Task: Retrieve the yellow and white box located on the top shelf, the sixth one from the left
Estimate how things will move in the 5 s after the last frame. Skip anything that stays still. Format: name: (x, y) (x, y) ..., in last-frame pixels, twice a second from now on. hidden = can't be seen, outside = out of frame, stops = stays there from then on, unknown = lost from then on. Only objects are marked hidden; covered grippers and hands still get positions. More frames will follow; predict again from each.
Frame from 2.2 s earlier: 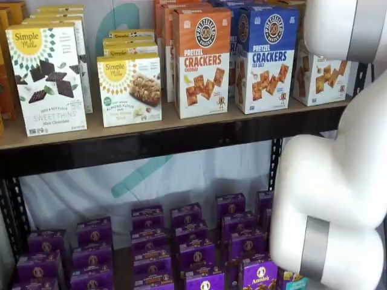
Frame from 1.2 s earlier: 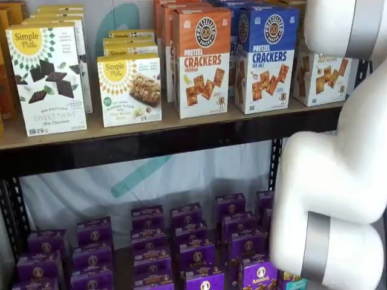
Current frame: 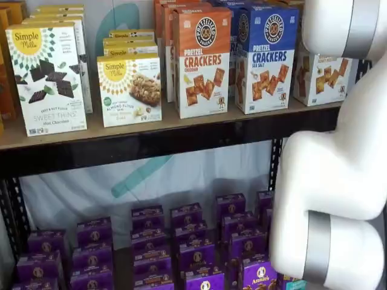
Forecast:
yellow and white pretzel cracker box: (325, 54) (325, 54) (325, 54) (325, 54) (325, 54) (325, 54) (325, 53) (325, 53) (328, 55) (331, 60) (333, 65)

